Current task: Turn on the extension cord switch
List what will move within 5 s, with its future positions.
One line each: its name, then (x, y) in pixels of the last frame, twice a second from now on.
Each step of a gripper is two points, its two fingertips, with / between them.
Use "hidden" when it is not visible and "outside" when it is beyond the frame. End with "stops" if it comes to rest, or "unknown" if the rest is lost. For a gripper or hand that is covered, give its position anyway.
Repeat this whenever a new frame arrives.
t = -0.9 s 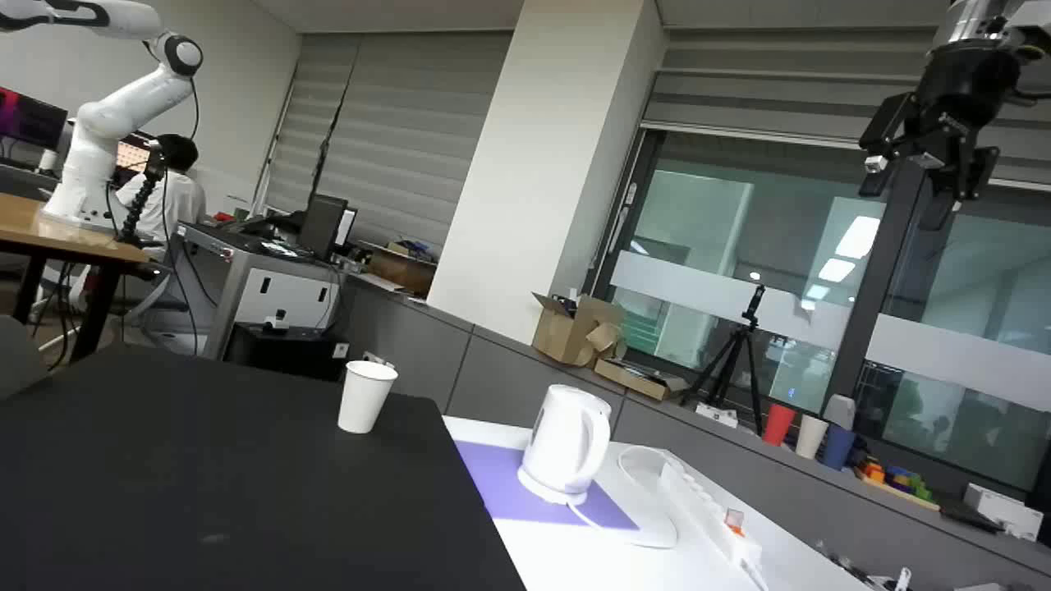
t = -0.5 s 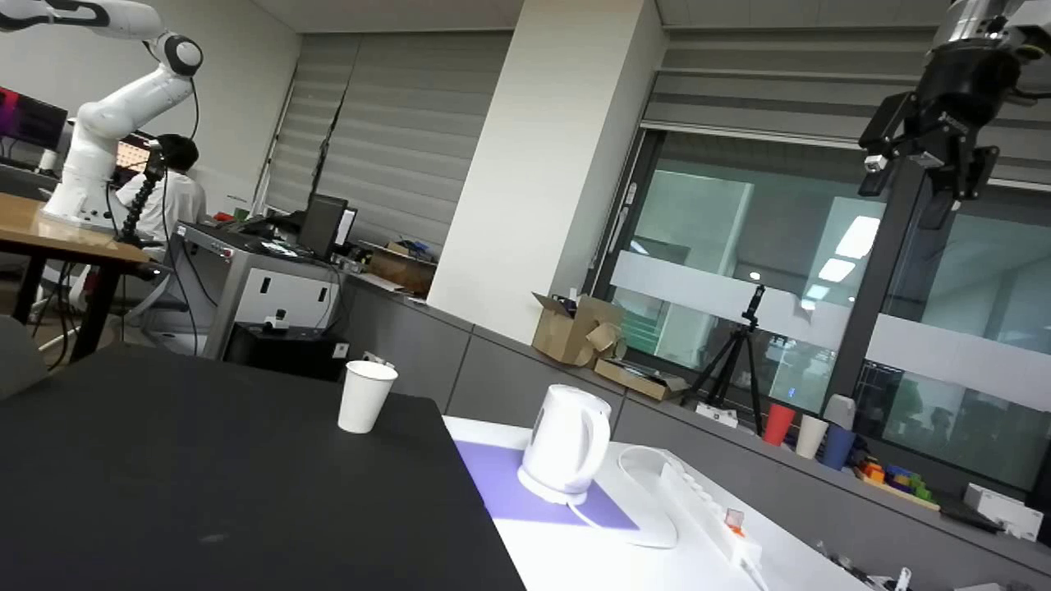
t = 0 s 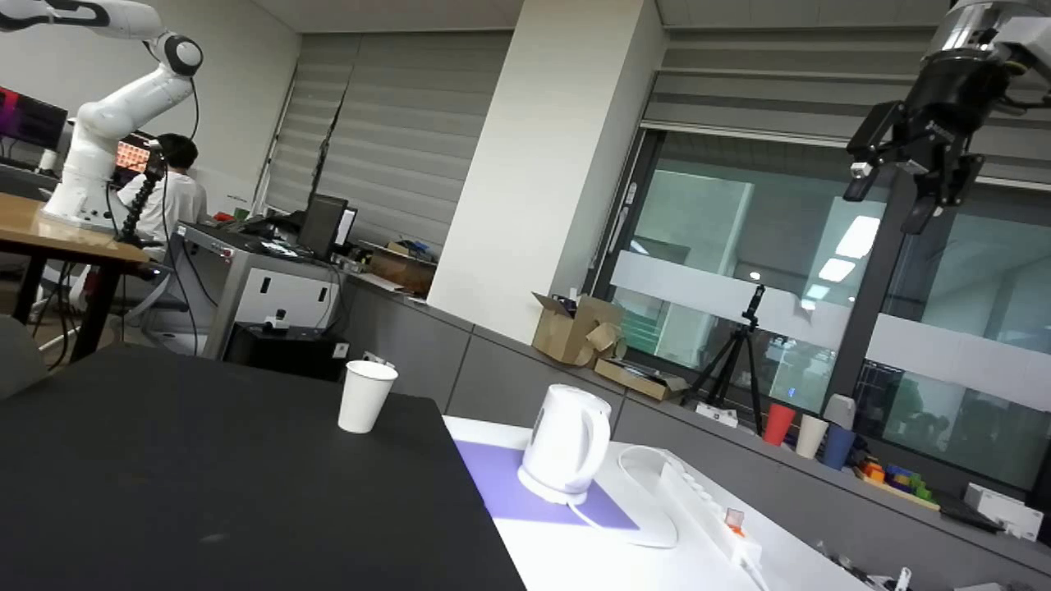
gripper: (905, 232)/(853, 203) (827, 330)/(797, 318) (786, 408)/(781, 407) (782, 417)/(781, 417) (781, 417)/(781, 417) (748, 441)/(747, 441) (721, 474)/(720, 474) (732, 492)/(732, 492) (737, 508)/(737, 508) (744, 523)/(744, 523) (742, 529)/(741, 529)

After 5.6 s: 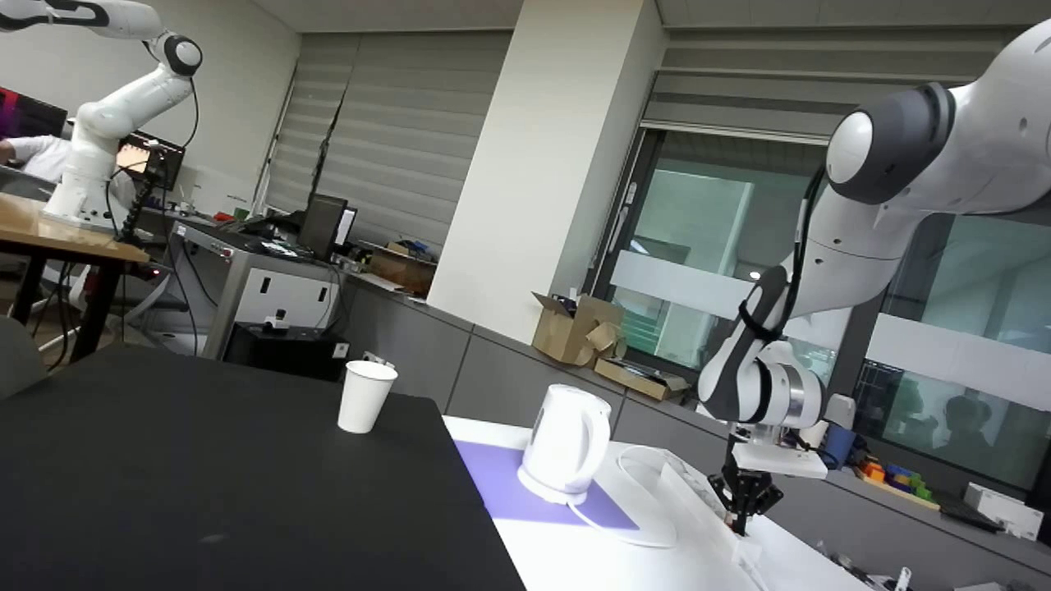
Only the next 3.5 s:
gripper: (739, 531)/(738, 531) (745, 535)/(744, 535) (754, 541)/(754, 540) (735, 523)/(735, 523) (715, 447)/(714, 447) (726, 422)/(724, 421) (751, 415)/(726, 413) (767, 408)/(725, 406)

